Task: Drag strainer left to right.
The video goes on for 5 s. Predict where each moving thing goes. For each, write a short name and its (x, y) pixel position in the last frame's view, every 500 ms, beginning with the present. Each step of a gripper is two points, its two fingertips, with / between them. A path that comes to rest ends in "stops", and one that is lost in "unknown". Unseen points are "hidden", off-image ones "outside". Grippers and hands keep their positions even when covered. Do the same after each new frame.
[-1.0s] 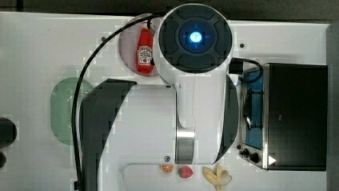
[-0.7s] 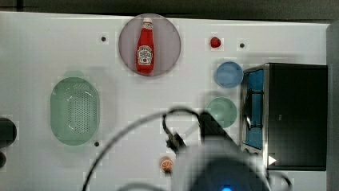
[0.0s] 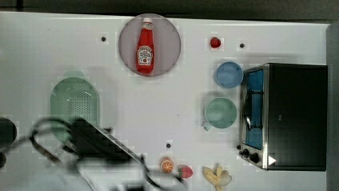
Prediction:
green oval strainer: (75, 111) (75, 111) (75, 111) (75, 111) (80, 116) (85, 116) (95, 115) (116, 113) (136, 112) (153, 111) (174, 111)
gripper: (131, 161)/(98, 134) (84, 150)/(66, 130) (75, 136)/(67, 113) (89, 130)/(86, 108) (97, 129)/(96, 108) (105, 128)/(104, 107) (115, 125)/(115, 105) (136, 125)/(138, 104) (151, 123)/(153, 103) (167, 122)/(169, 101) (188, 122)/(189, 101)

